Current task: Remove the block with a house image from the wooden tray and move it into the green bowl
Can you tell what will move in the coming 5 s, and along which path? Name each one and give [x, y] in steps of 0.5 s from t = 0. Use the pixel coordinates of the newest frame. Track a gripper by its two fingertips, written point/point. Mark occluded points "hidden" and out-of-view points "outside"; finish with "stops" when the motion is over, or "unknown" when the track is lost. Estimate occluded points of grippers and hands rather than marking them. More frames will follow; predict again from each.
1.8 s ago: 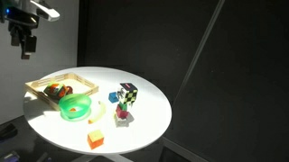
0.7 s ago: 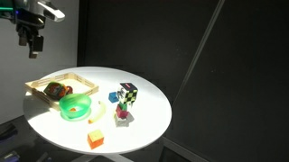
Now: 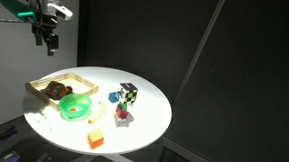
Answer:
gripper: [49, 56]/[39, 46] [60, 62]/[49, 54] [64, 70]/[52, 64] [62, 74]/[49, 68] [61, 74]/[48, 69] [63, 75]/[50, 70] [63, 78]/[51, 73] [62, 82]/[49, 77] [64, 85]/[51, 81] [63, 87]/[50, 83] [64, 88]/[50, 85]

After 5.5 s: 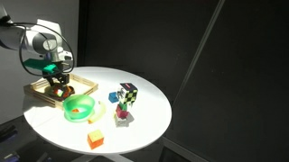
multicoloured soft picture block: [59, 92] [61, 92] [61, 92] [62, 88] [63, 80] [62, 76] [63, 74] [69, 77] [76, 81] [78, 84] [81, 88]
gripper: [63, 89]/[52, 86] [60, 89]/[58, 88] [60, 88]/[60, 88] [61, 82]/[60, 82] [62, 74]/[62, 74] [62, 69]/[62, 68] [61, 66]/[61, 66] [68, 70]/[68, 70] [75, 73]/[75, 73] [78, 76]/[78, 76] [80, 81]/[80, 81]

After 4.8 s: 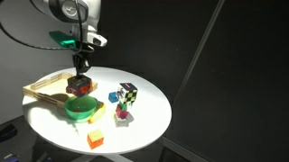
multicoloured soft picture block: [79, 86] [81, 92] [82, 98] [83, 104] stops
gripper: [79, 79]/[78, 78] [80, 85]/[80, 85] [79, 89]/[79, 89] [81, 91]/[78, 88] [83, 90]/[76, 82] [82, 82]/[73, 74] [79, 73]/[67, 65] [73, 66]/[59, 59] [65, 63]/[49, 56] [58, 60]/[43, 53] [53, 57]/[39, 50]

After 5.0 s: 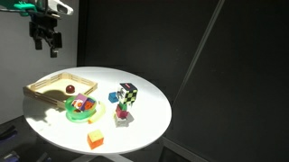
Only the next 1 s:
gripper: [53, 57]/[39, 50] [48, 55]/[34, 48] [44, 55]/[30, 48]

